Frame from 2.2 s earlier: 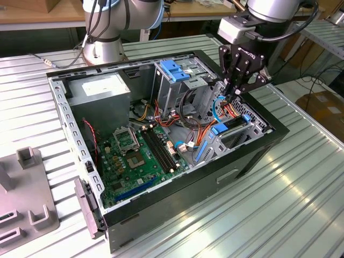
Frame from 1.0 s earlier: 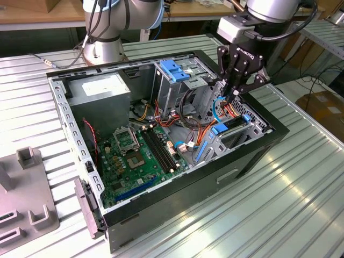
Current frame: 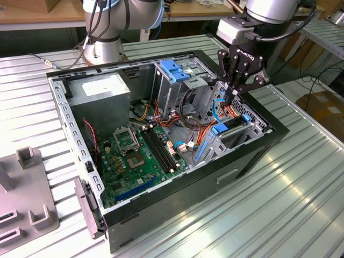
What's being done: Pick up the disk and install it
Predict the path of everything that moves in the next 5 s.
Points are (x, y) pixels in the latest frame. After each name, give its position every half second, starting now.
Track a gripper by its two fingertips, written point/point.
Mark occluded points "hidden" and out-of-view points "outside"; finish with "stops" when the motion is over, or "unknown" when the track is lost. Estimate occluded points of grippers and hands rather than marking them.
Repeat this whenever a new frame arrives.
gripper: (230, 98)/(230, 98) (229, 98)/(231, 100) (229, 99)/(232, 101) (228, 99)/(233, 103) (230, 101)/(232, 102) (230, 101)/(232, 103) (232, 105)/(234, 106) (234, 107)/(236, 109) stops

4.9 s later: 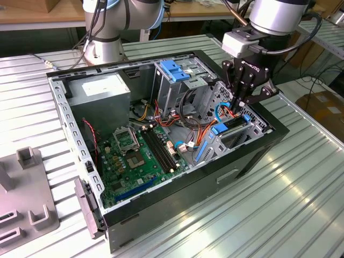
gripper: (235, 108)/(237, 110) (236, 109)/(238, 111) (236, 110)/(238, 111) (236, 110)/(238, 112) (235, 109)/(236, 111) (234, 110)/(236, 112) (236, 113)/(238, 115) (235, 114)/(237, 116) (234, 116)/(236, 118) stops

